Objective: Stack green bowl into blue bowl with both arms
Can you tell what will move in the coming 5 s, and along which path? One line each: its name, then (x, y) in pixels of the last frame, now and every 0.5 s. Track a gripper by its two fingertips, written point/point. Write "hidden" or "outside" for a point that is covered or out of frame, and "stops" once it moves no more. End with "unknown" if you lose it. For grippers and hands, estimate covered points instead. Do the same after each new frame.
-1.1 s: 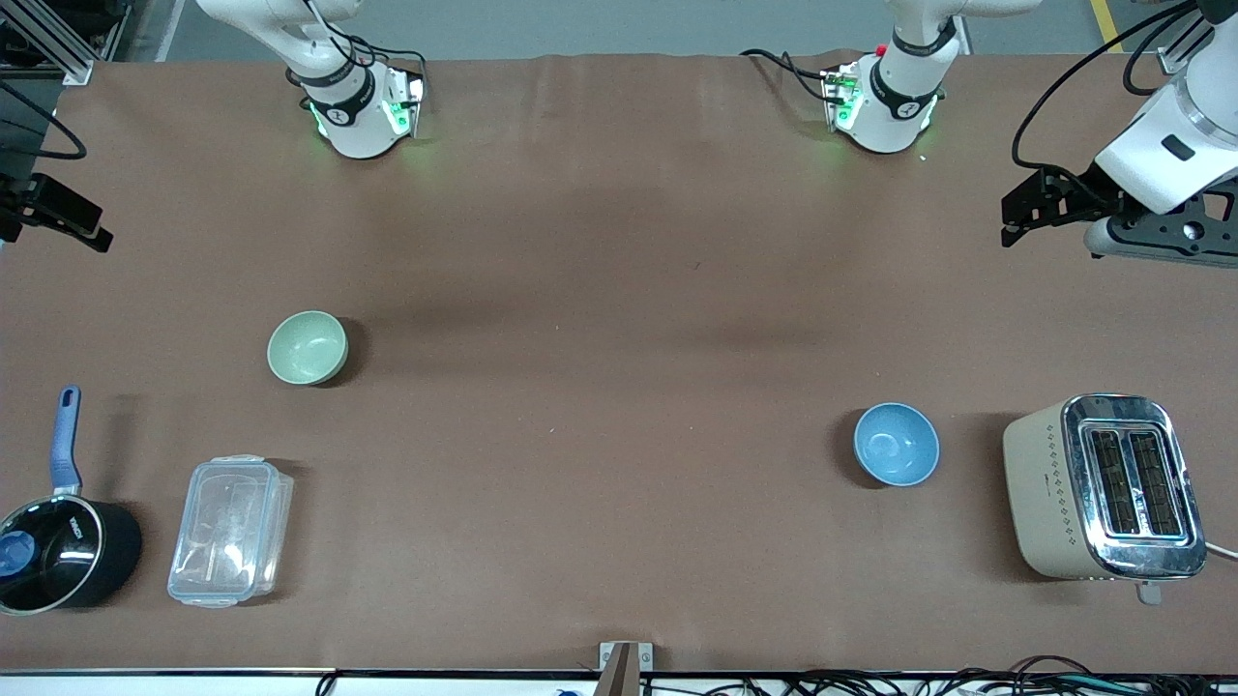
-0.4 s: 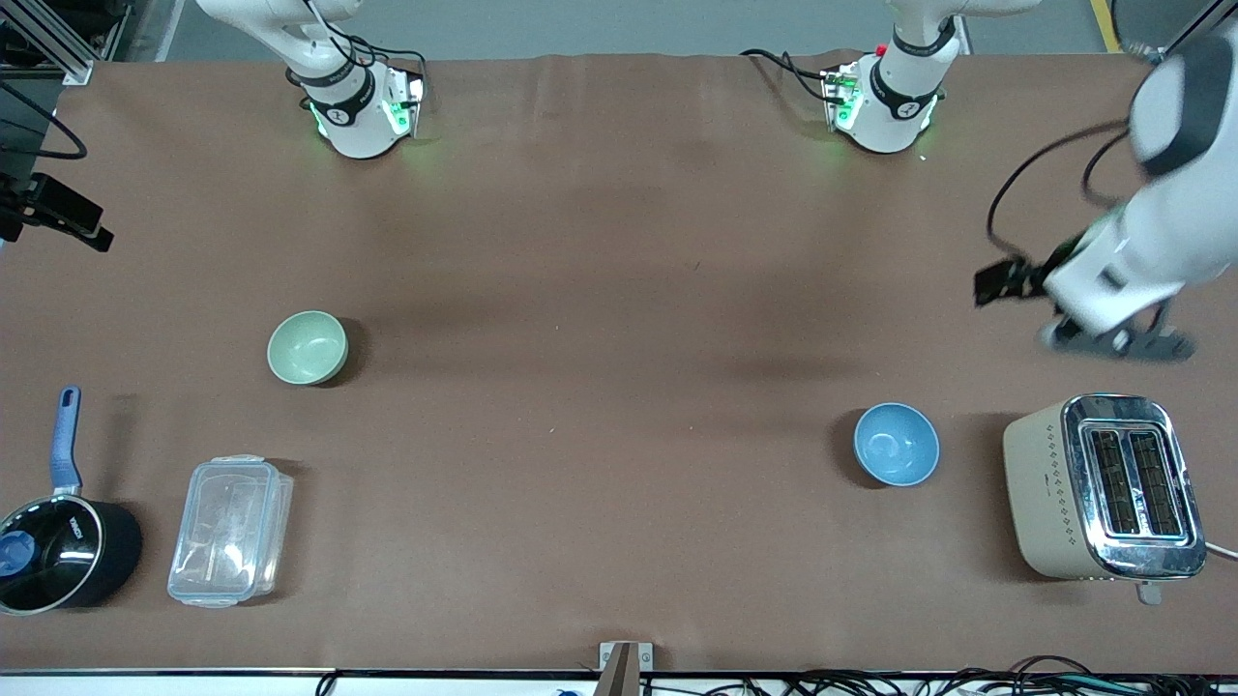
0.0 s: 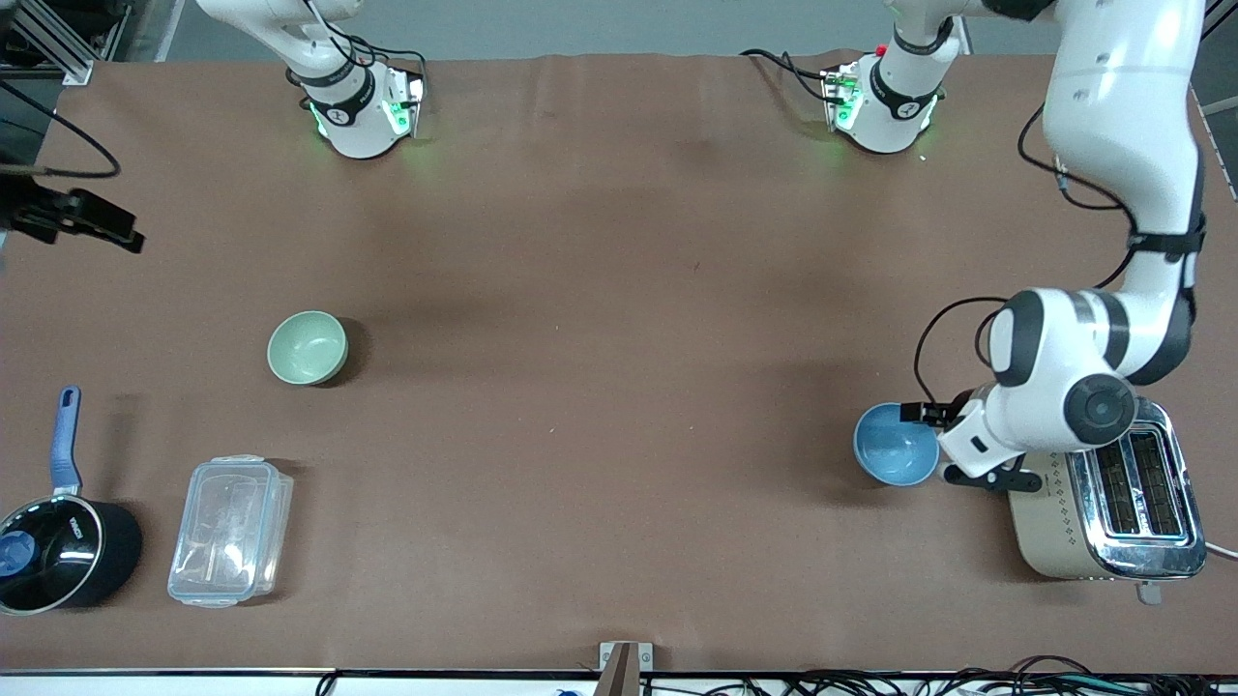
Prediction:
green bowl: (308, 348) (308, 348) (309, 348) (310, 348) (311, 348) (301, 343) (338, 349) (463, 351) (546, 343) (591, 338) (596, 338)
blue bowl: (896, 445) (892, 445) (813, 421) (723, 394) (633, 366) (597, 347) stops
robot's left gripper: (911, 415)/(967, 420) (903, 431)/(940, 435) (916, 439)/(921, 440) (838, 450)/(841, 450) (671, 368)/(674, 369) (629, 345)/(633, 345) (675, 380)/(723, 378) (941, 361)/(1019, 365) (1035, 328)/(1120, 337) (1060, 291)/(1148, 300) (1059, 235)/(1142, 242)
robot's right gripper: (58, 236)/(137, 245) (164, 302)/(226, 308) (228, 325)/(281, 330) (259, 336)/(306, 341) (280, 340)/(295, 342) (252, 344)/(255, 344) (284, 350)/(287, 350) (454, 338)/(456, 339) (539, 320)/(541, 322) (559, 323)/(561, 324) (562, 322)/(565, 324)

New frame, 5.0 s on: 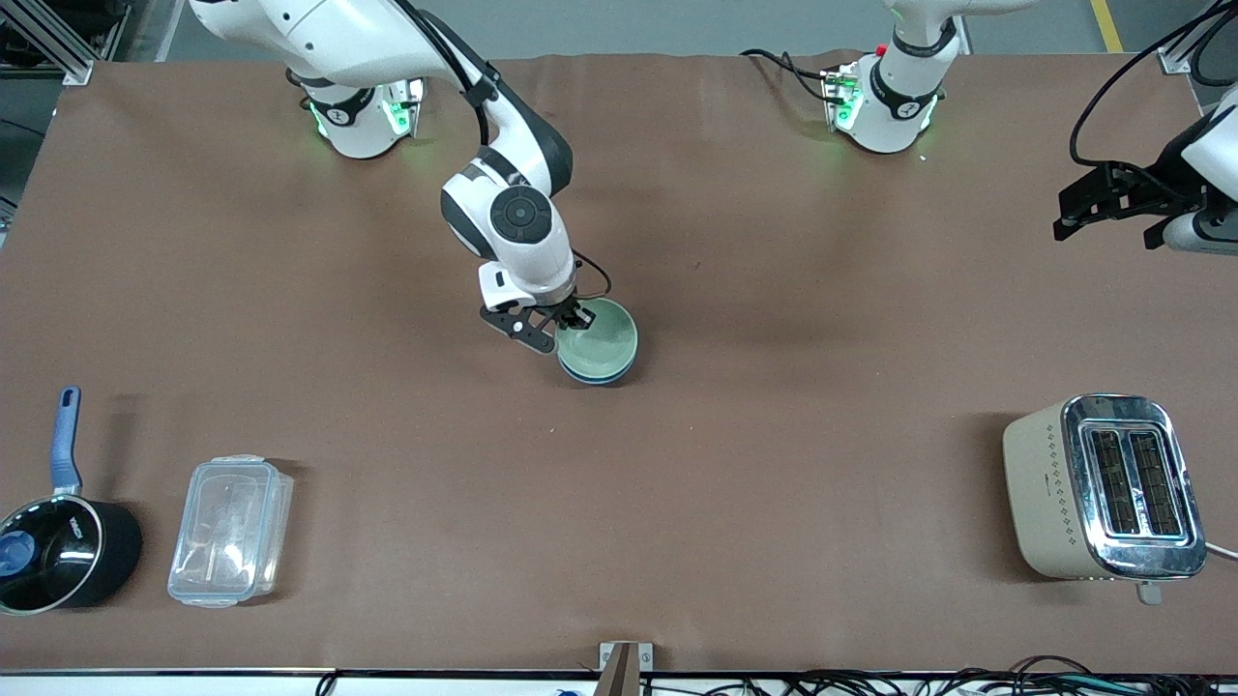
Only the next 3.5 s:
robot's left gripper: (1059, 234)/(1142, 242) (1050, 234)/(1133, 243) (1042, 230)/(1124, 239) (1020, 213)/(1102, 225) (1025, 221)/(1108, 233) (1020, 229)/(1106, 241) (1019, 240)/(1105, 253) (1020, 240)/(1107, 253)
robot's right gripper: (562, 323)/(565, 324) (561, 323)/(566, 326) (537, 322)/(570, 340) (345, 316)/(405, 343) (151, 287)/(225, 304) (4, 238)/(89, 248) stops

